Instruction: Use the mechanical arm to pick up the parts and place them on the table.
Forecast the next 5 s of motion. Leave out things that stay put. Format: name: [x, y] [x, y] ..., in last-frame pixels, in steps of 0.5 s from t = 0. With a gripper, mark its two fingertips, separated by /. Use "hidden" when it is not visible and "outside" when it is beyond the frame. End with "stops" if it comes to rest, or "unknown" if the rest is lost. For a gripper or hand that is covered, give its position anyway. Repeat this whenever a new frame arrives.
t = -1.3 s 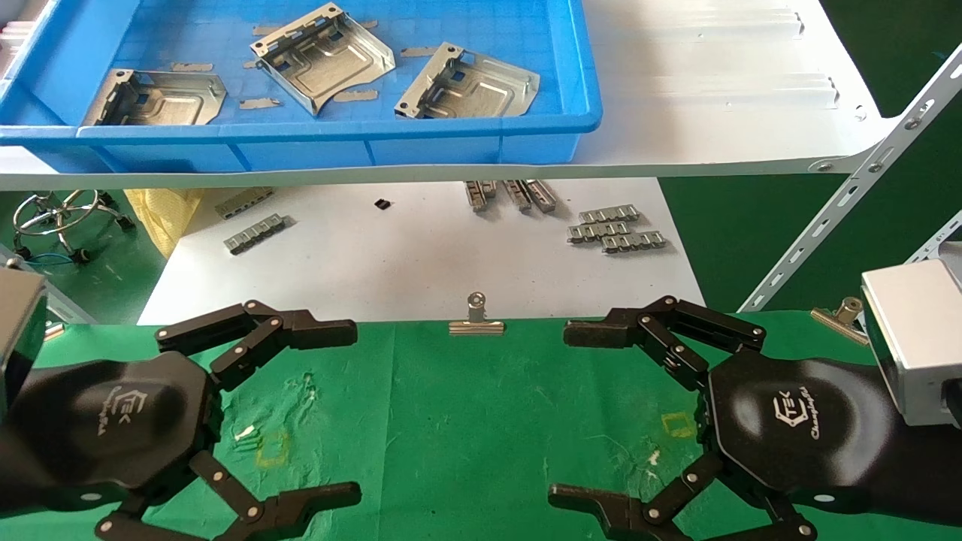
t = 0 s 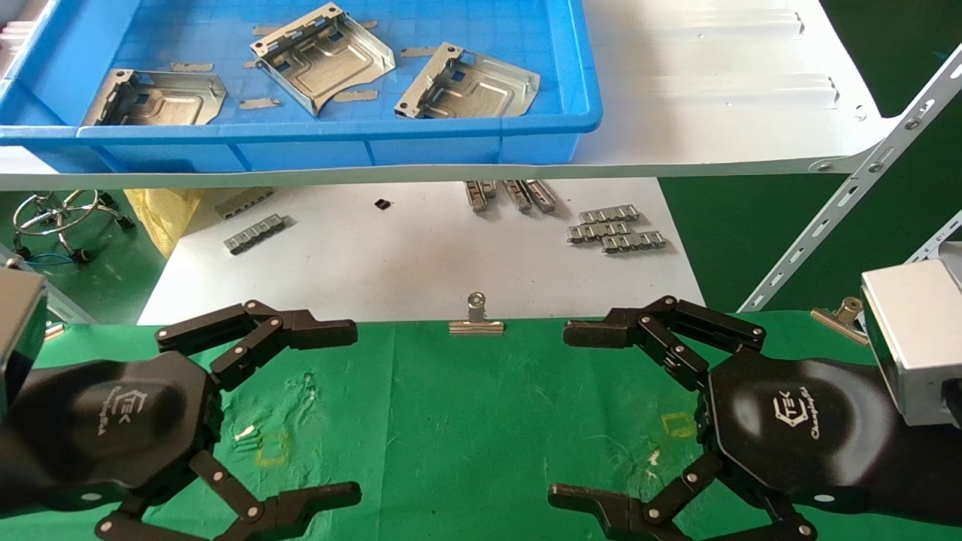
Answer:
stamped metal plate: [323, 57] [323, 57] [323, 57] [323, 57] [323, 57] [323, 57] [323, 57] [323, 57] [323, 57] [327, 53] [350, 51]
robot's left gripper: [354, 477]/[352, 346] [354, 477]/[352, 346] [354, 477]/[352, 346] [354, 477]/[352, 346] [357, 461]/[353, 332] [379, 124]/[343, 44] outside [328, 39]/[275, 1] [324, 44]/[280, 13] [315, 38]/[293, 22] outside
robot's right gripper: [610, 474]/[610, 348] [610, 474]/[610, 348] [609, 472]/[608, 349] [599, 457]/[600, 358] [586, 426]/[588, 380] [584, 407]/[584, 396] [584, 405]/[584, 399] [584, 405]/[584, 399] [584, 405]/[584, 399] [585, 415]/[585, 389] [592, 443]/[594, 367]

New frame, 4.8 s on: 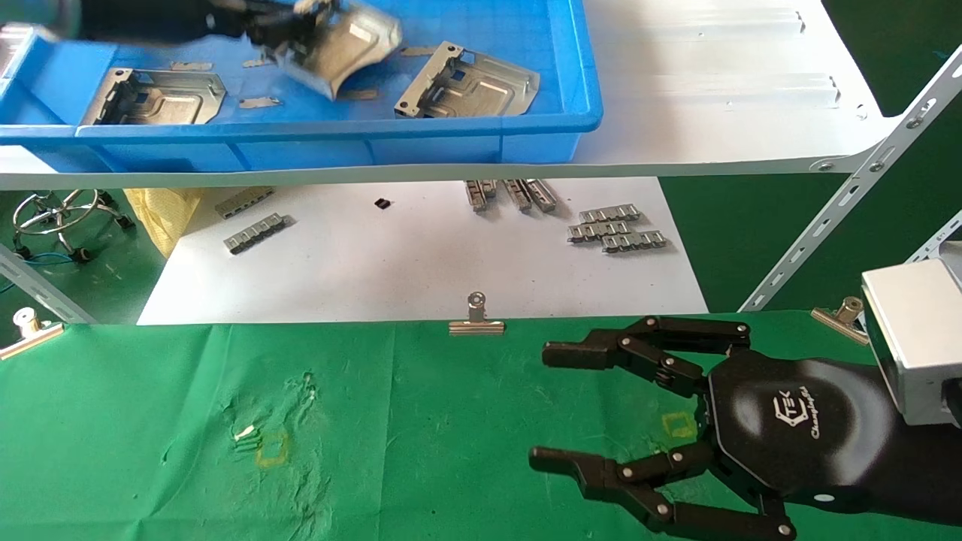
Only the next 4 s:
stamped metal plate: [334, 47] [374, 59] [328, 254] [281, 449] [262, 449] [267, 441] [273, 433] stops
robot's left gripper: [320, 9]/[309, 0] [357, 2]/outside [328, 203]/[327, 189] [298, 393]/[300, 382] [279, 404]/[281, 393] [292, 401]/[294, 384] [307, 382]/[300, 347] [310, 392]/[296, 337] [330, 389]/[315, 322]
robot's right gripper: [588, 431]/[590, 376] [601, 460]/[602, 356] [609, 473]/[609, 348] stops

